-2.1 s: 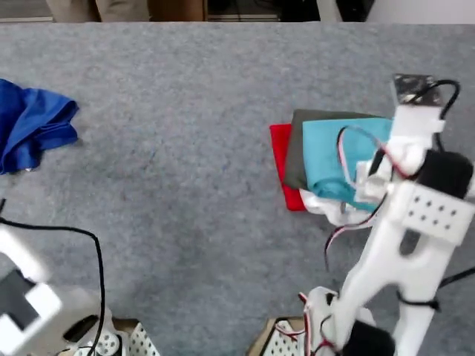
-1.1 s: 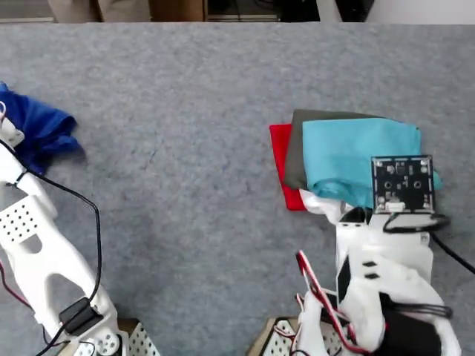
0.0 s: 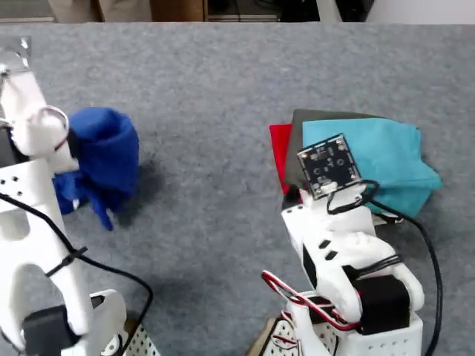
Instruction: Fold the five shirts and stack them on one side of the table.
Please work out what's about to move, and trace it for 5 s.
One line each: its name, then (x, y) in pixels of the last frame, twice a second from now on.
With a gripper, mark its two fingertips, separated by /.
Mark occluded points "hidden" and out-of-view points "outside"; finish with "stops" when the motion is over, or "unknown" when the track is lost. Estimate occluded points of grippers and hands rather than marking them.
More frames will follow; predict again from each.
blue shirt: (96, 163) (102, 180) (107, 196) (112, 209) (116, 210) (127, 193) (151, 180) (160, 189) stops
left gripper: (79, 152)/(73, 157) (65, 185)/(54, 194) (50, 217)/(35, 230) (40, 244)/(20, 260) (45, 248)/(24, 263) (49, 250)/(28, 266) (62, 218)/(42, 234) (72, 183)/(51, 200) (90, 144)/(64, 161) (106, 137)/(83, 151) (112, 143)/(94, 151)
right gripper: (289, 191)/(304, 186) (239, 201)/(254, 194) (189, 212)/(205, 201) (152, 222)/(167, 209) (168, 224)/(176, 217) (180, 178)/(187, 173) (216, 146)/(225, 140) (223, 150)/(238, 143) (243, 141)/(256, 137) stops

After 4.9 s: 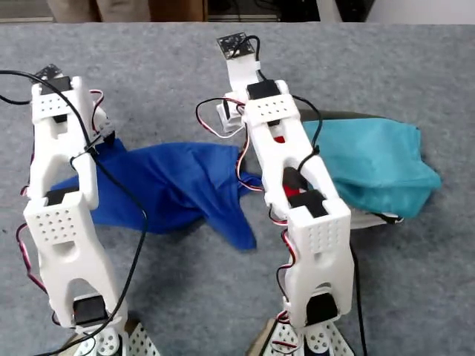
blue shirt: (160, 189) (160, 189) (160, 189) (160, 189) (160, 189) (160, 189) (161, 189) (162, 189) (162, 188) (149, 181) (121, 181)
left gripper: (112, 143)/(94, 151) (112, 144)/(95, 151) (110, 144)/(95, 151) (103, 147)/(95, 151) (114, 139)/(96, 150) (121, 144)/(99, 155) (119, 148)/(104, 155) (117, 151)/(110, 154) (114, 145)/(109, 148) (81, 120)/(74, 124) (31, 85)/(25, 90)

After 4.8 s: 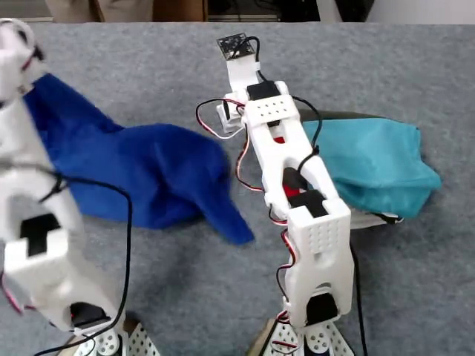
blue shirt: (130, 169) (108, 200) (95, 200) (88, 211) (88, 211) (90, 211) (92, 211) (94, 211) (110, 214) (127, 216) (141, 219)
right gripper: (243, 142)/(256, 138) (229, 152)/(242, 146) (225, 144)/(237, 136) (195, 170)/(207, 161) (148, 210)/(161, 198) (152, 207)/(164, 197) (157, 203)/(166, 196) (162, 200)/(168, 195) (197, 205)/(205, 200) (232, 210)/(242, 204) (246, 204)/(258, 198)

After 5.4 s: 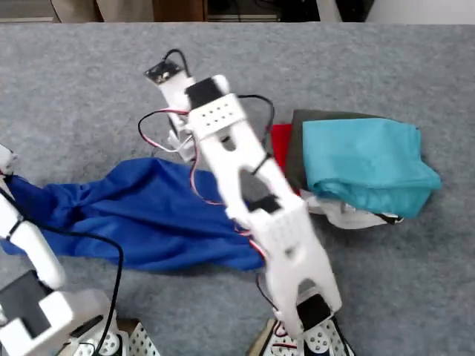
blue shirt: (140, 218) (135, 215) (132, 212) (129, 220) (125, 226) (125, 230) (125, 231) (125, 231) (125, 233) (124, 237) (123, 239)
left gripper: (10, 177)/(4, 182) (3, 163)/(0, 168) (4, 154)/(0, 160) (6, 165)/(0, 171) (5, 167)/(0, 173) (6, 168)/(0, 174) (8, 169)/(2, 174) (10, 171)/(4, 177) (14, 174)/(8, 180) (9, 178)/(3, 184) (8, 179)/(2, 185)
right gripper: (189, 166)/(206, 158) (177, 172)/(194, 163) (169, 171)/(186, 161) (181, 206)/(191, 198) (203, 229)/(210, 223) (223, 241)/(232, 234) (217, 225)/(231, 215) (202, 216)/(215, 206) (209, 229)/(215, 223) (222, 266)/(229, 260) (239, 276)/(243, 269)

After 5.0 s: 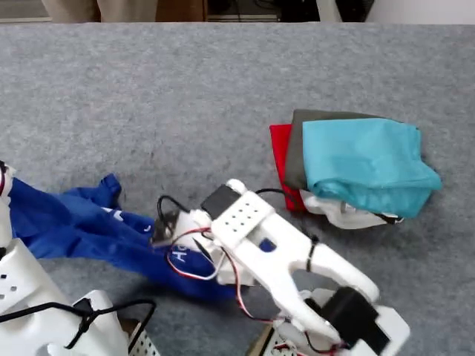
blue shirt: (123, 239) (123, 239) (120, 240) (123, 228) (137, 225) (137, 225) (136, 225) stops
right gripper: (239, 276)/(243, 269) (228, 264)/(232, 257) (220, 275)/(223, 268) (250, 230)/(254, 223) (258, 200)/(263, 187) (252, 234)/(255, 217) (247, 242)/(249, 223) (248, 241)/(250, 223) (246, 240)/(248, 226) (243, 239)/(244, 228) (241, 235)/(243, 228)

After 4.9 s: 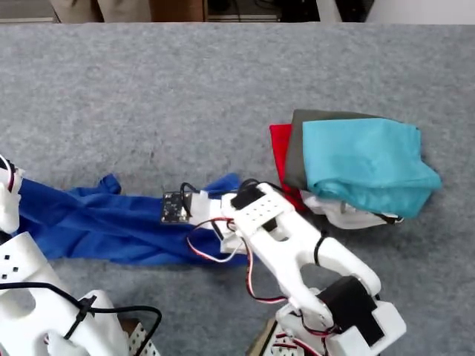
blue shirt: (134, 225) (131, 223) (129, 220) (130, 217) (136, 214) (139, 214) (141, 214) (143, 213) (144, 213) (146, 209) (150, 202)
left gripper: (16, 183)/(10, 189) (20, 180)/(14, 186) (24, 178)/(18, 183) (28, 179)/(23, 184) (34, 184)/(28, 190) stops
right gripper: (240, 238)/(242, 231) (244, 225)/(245, 217) (247, 211)/(248, 204) (244, 195)/(246, 188) (236, 179)/(238, 172) (243, 177)/(244, 170) (243, 177)/(244, 169) (240, 173)/(240, 164) (238, 171)/(237, 161) (238, 160)/(238, 153) (238, 145)/(239, 138)

